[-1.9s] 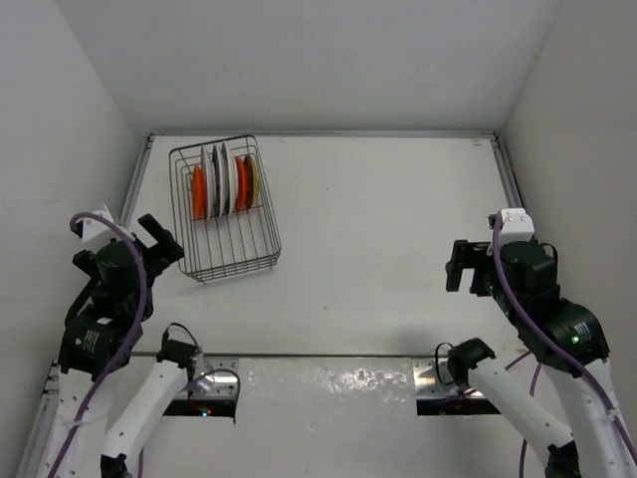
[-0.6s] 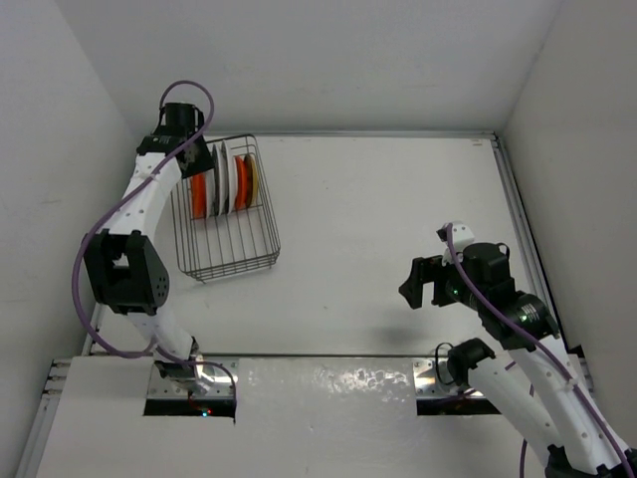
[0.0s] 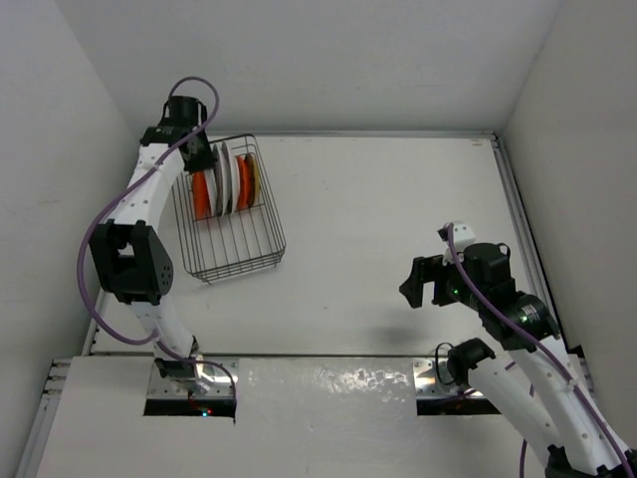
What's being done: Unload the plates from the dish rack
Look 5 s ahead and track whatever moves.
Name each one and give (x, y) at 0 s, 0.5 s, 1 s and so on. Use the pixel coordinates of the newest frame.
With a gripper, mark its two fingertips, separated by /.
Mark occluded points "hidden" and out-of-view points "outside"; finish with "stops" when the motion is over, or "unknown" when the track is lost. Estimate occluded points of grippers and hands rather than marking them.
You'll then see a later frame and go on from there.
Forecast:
white plate with red characters: (209, 181) (201, 123) (338, 154) (368, 198) (376, 209) (422, 208) (427, 208) stops
robot's left gripper: (204, 166)/(205, 166) (205, 114)/(205, 114) (340, 166)/(340, 166) (369, 226)/(369, 226) (376, 225)/(381, 240) (303, 212)/(343, 231) (197, 173)/(235, 158) (194, 150)/(219, 140) (204, 159)/(218, 153) (214, 159)/(219, 157) (216, 157)/(216, 157)
robot's right gripper: (401, 285)/(434, 277) (405, 267)/(440, 267) (443, 206)/(481, 219) (416, 178)/(448, 192) (394, 203)/(395, 204) (446, 220)/(446, 220) (449, 218)/(467, 244) (401, 264)/(431, 275) (401, 274)/(433, 281) (401, 273)/(433, 279) (403, 265)/(436, 272)

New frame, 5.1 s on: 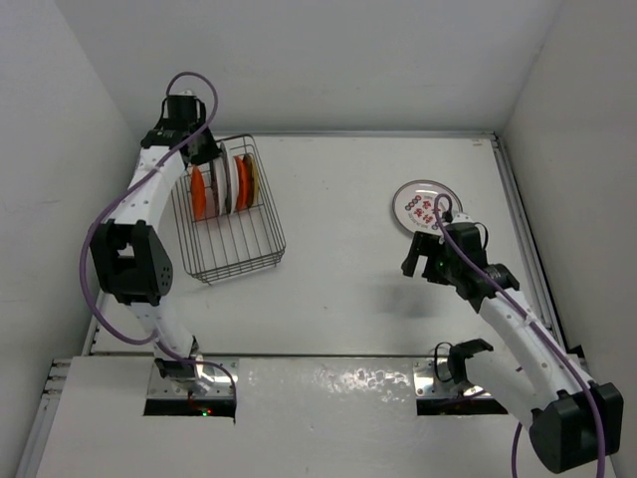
green-rimmed white plate: (214, 179) (228, 114) (313, 166) (358, 198) (386, 205) (414, 209) (430, 211) (427, 207) stops
robot's left gripper: (213, 154)/(213, 154) (207, 90)/(207, 90) (346, 184)/(346, 184) (381, 220)/(381, 220) (377, 200)/(398, 234) (256, 181)/(301, 186) (249, 207)/(291, 210) (215, 186)/(252, 176) (216, 157)/(238, 150) (233, 163)/(233, 163) (248, 111)/(248, 111)
robot's right gripper: (404, 264)/(437, 271) (405, 226)/(439, 234) (397, 133)/(424, 149) (385, 195)/(405, 209) (404, 195)/(405, 196) (454, 206)/(454, 207) (444, 210)/(462, 235) (443, 232)/(467, 253) (419, 241)/(451, 255) (422, 245)/(457, 255) (419, 225)/(453, 237)

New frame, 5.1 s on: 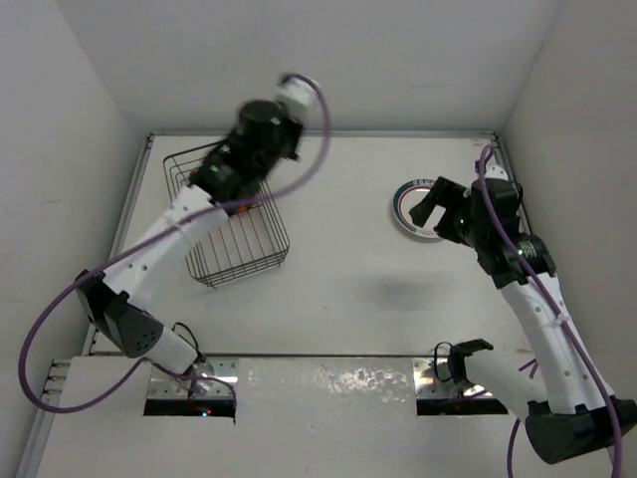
green-rimmed white plate with sticker: hidden (335, 209) (357, 222) (405, 228) (423, 216) (428, 207) stops
small orange plate: (238, 185) (238, 185) (238, 185) (238, 185) (238, 185) (238, 185) (238, 185) (238, 185) (239, 184) (229, 142) (344, 181)
robot's left gripper: (294, 125)/(294, 125) (348, 231)/(348, 231) (366, 232)/(371, 250) (303, 219)/(338, 246) (240, 232)/(284, 239) (217, 222)/(256, 214) (220, 163)/(241, 155) (229, 169)/(243, 163) (239, 178)/(240, 178) (235, 140)/(235, 140) (341, 207)/(341, 207)
robot's right gripper: (413, 209)/(446, 222) (400, 191)/(425, 211) (387, 213)/(387, 213) (435, 235)/(435, 235) (443, 228)/(445, 233) (440, 211)/(455, 239) (397, 245)/(425, 259) (396, 266)/(425, 276) (396, 266)/(425, 276) (396, 261)/(425, 272) (403, 175)/(424, 198)

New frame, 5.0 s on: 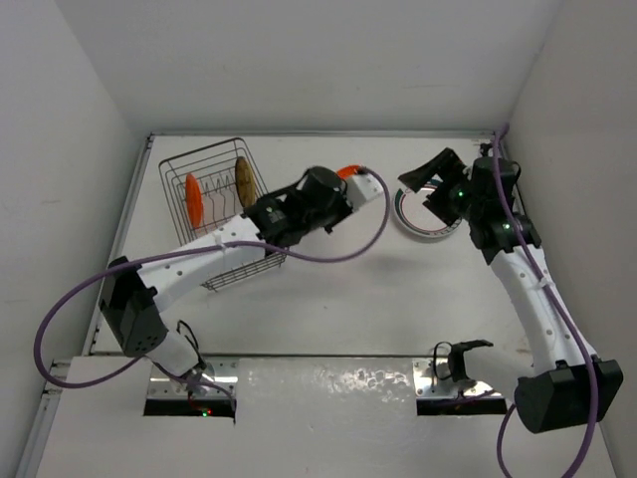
small orange plate: (343, 180) (373, 211) (409, 226) (410, 221) (382, 222) (331, 250) stops
yellow patterned plate: (245, 183) (245, 183) (245, 183) (245, 183) (245, 183) (245, 183) (245, 183) (243, 183) hidden (370, 209) (374, 215)
robot's left gripper: (339, 201)/(339, 201) (374, 230)/(375, 231) (322, 212)/(350, 241) (281, 231)/(320, 245) (253, 235)/(292, 232) (206, 194)/(239, 178) (234, 175)/(254, 167) (249, 174)/(249, 174) (282, 126)/(282, 126) (367, 238)/(367, 238) (378, 239)/(378, 239)
robot's right gripper: (401, 177)/(423, 199) (389, 208)/(395, 215) (428, 226)/(428, 226) (453, 224)/(454, 225) (395, 219)/(395, 219) (376, 230)/(404, 243) (396, 268)/(427, 278) (398, 274)/(428, 284) (398, 252)/(428, 266) (401, 180)/(418, 204) (394, 214)/(396, 216)

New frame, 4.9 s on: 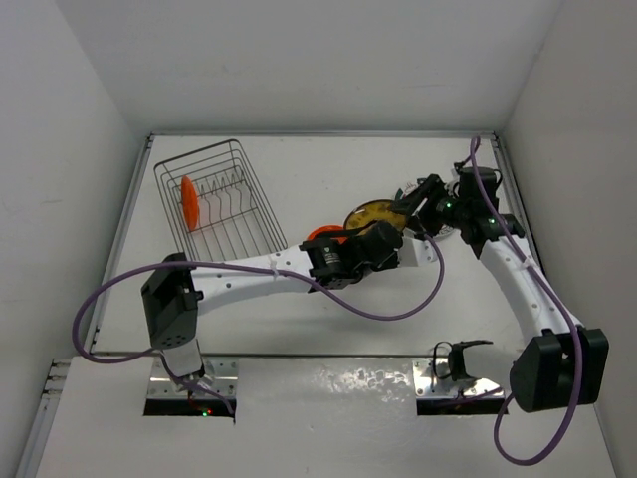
yellow patterned plate: (376, 219) (365, 203) (332, 231) (333, 247) stops
small orange plate: (189, 203) (189, 203) hidden (189, 203) (189, 203) (190, 203) hidden (334, 214) (358, 215) (356, 231) (340, 248)
robot's left gripper: (379, 240)/(379, 240) (333, 207)/(361, 234) (176, 196)/(215, 177) (164, 200)/(197, 180) (171, 201)/(194, 188) (190, 190)/(190, 190) (227, 126)/(227, 126) (348, 229)/(348, 229) (358, 213)/(374, 246) (251, 216)/(293, 217) (188, 210)/(225, 196)
robot's right gripper: (391, 207)/(401, 219) (388, 209)/(388, 209) (354, 225)/(354, 225) (340, 238)/(367, 240) (369, 235)/(403, 236) (379, 257)/(413, 257) (375, 230)/(407, 235) (380, 179)/(402, 198) (376, 210)/(377, 210) (366, 229)/(367, 229) (336, 232)/(365, 236)

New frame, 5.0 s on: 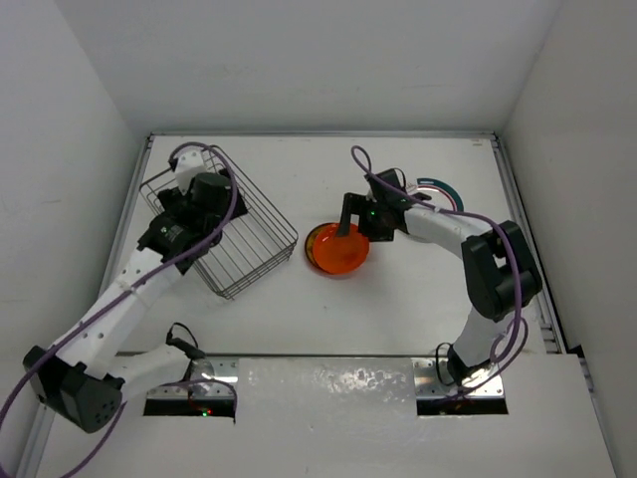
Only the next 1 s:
robot's left gripper: (191, 211)/(229, 197) (170, 207)/(207, 191) (148, 227)/(187, 210)
robot's right gripper: (338, 234)/(367, 238) (350, 235)/(383, 235) (437, 226)/(481, 226)

